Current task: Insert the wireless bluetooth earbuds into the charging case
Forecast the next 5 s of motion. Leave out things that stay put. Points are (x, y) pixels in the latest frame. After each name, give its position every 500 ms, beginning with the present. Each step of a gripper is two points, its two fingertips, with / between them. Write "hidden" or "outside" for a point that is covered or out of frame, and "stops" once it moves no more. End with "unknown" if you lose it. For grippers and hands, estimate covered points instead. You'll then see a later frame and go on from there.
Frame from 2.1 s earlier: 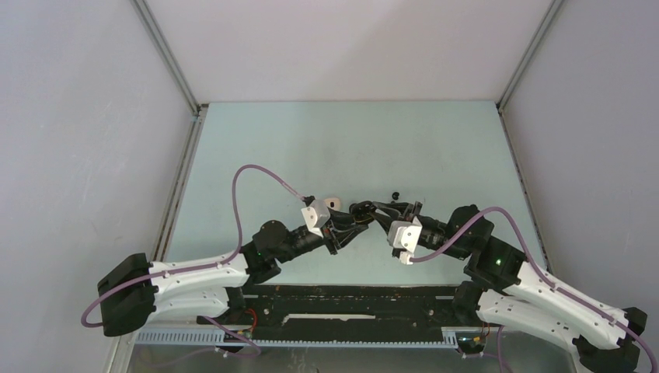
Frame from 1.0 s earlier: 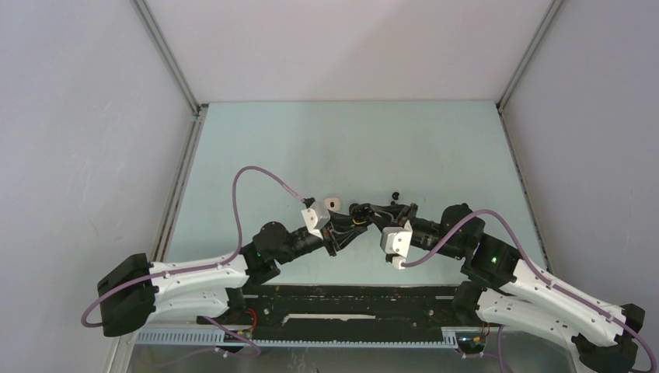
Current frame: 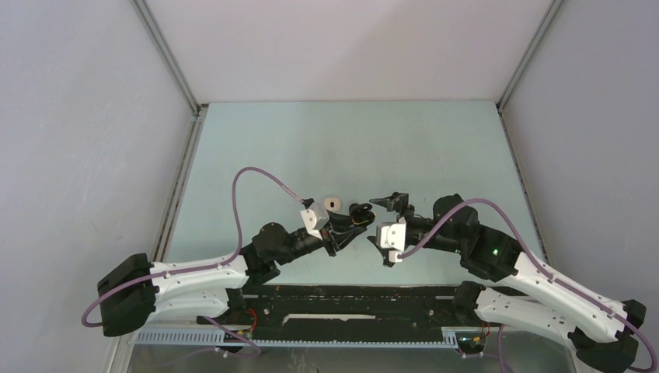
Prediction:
black charging case with gold rim: (361, 215) (357, 218) (356, 219) (349, 224) (348, 233) (354, 238) stops
first black earbud: (366, 218) (361, 221) (360, 222) (353, 226) (352, 235) (358, 240) stops
second black earbud: hidden (399, 209) (399, 209) (399, 209) (399, 209) (399, 209) (399, 209) (399, 211) (399, 210) (395, 218) (390, 229)
robot's left gripper: (363, 221)/(366, 226) (362, 223)/(364, 228) (355, 229)/(357, 233) (348, 233)/(350, 238) (347, 239)/(349, 243) (354, 246)/(356, 251) stops
robot's right gripper: (367, 235)/(369, 201) (399, 201)/(416, 170) (420, 210)/(437, 197) (406, 161)/(413, 157) (396, 190)/(408, 181) (391, 201)/(400, 191) (388, 209)/(396, 198) (394, 210)/(401, 201) (398, 210)/(401, 206) (382, 219)/(385, 216) (377, 243)/(379, 241)

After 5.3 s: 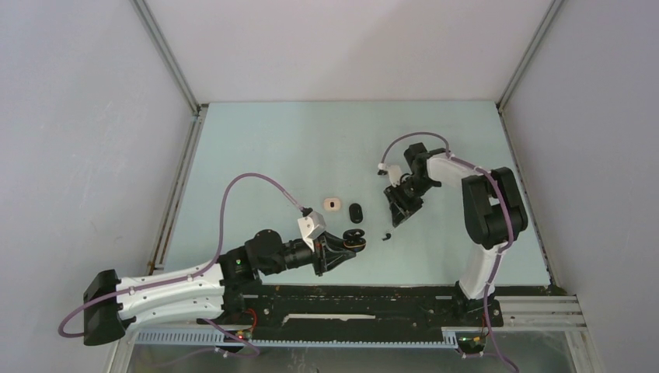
robot's right gripper: (394, 225)/(399, 221) (393, 218)/(398, 214) (418, 168)/(432, 157) (398, 211)/(409, 203) (391, 231)/(403, 227) (386, 234)/(398, 233) (384, 231)/(394, 229) (385, 233)/(395, 230) stops

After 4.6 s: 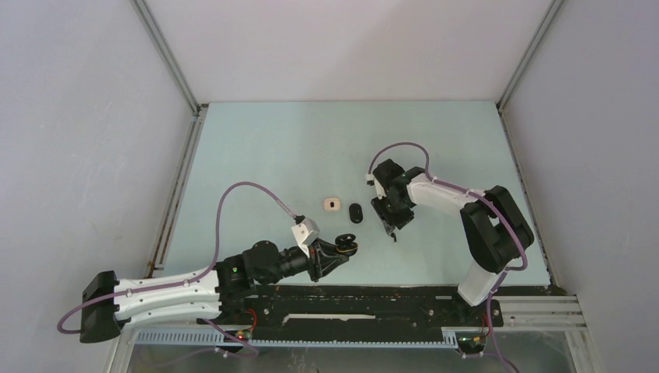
black charging case with gold rim: (346, 244) (345, 243) (343, 244) (343, 245) (344, 245) (344, 245) (344, 245) (357, 235) (378, 213) (391, 202) (396, 203)
first black earbud: (350, 246) (349, 245) (347, 246) (347, 247) (348, 247) (348, 247) (349, 247) (361, 237) (382, 215) hidden hidden
second black earbud: (393, 238) (393, 238) (393, 238) (393, 238) (393, 238) (393, 239) (390, 229) (391, 187) (393, 174) (392, 195) (392, 207)
robot's left gripper: (346, 252)/(348, 256) (345, 251)/(347, 255) (343, 252)/(346, 257) (343, 253)/(345, 257) (344, 253)/(346, 257) (344, 252)/(346, 257) (344, 253)/(347, 257) (349, 246)/(352, 251) (372, 215)/(375, 220) (393, 211)/(394, 216) (396, 209)/(397, 215)
robot's right gripper: (388, 232)/(397, 228) (388, 237)/(396, 233) (389, 235)/(396, 232) (388, 235)/(395, 232) (388, 235)/(394, 232) (389, 236)/(394, 233) (386, 237)/(389, 236) (390, 177)/(392, 175) (394, 168)/(396, 165) (387, 195)/(388, 191) (390, 201)/(391, 197)

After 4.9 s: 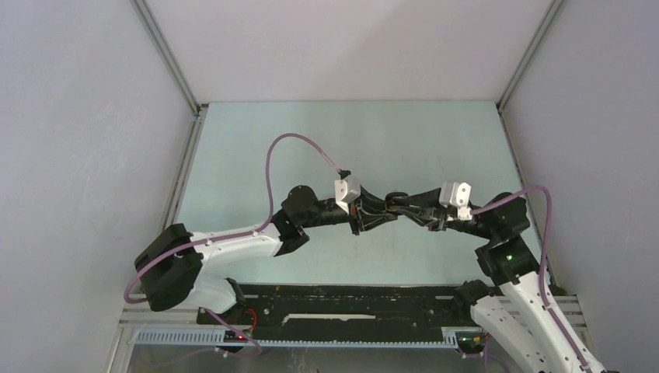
black charging case with gold rim: (396, 203) (396, 202) (396, 201) (395, 200) (394, 200) (393, 197) (391, 195) stops
second black earbud: (392, 207) (392, 206) (391, 204) (390, 203) (389, 204) (388, 201) (387, 198) stops
robot's right gripper: (390, 202)/(391, 198) (390, 195)/(391, 191) (389, 197)/(390, 193) (388, 199)/(389, 195) (384, 198)/(385, 194) (385, 197)/(386, 193) (387, 196)/(388, 193) (385, 191)/(387, 188) stops

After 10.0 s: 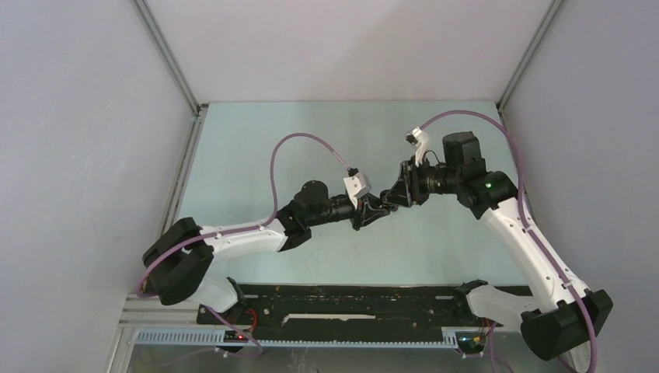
robot's right gripper: (384, 198)/(388, 195) (382, 199)/(387, 196) (382, 199)/(386, 197) (386, 200)/(388, 198) (394, 193)/(396, 190) (397, 194)/(398, 191) (395, 196)/(396, 193) (393, 193)/(394, 189) (391, 195)/(392, 192) stops

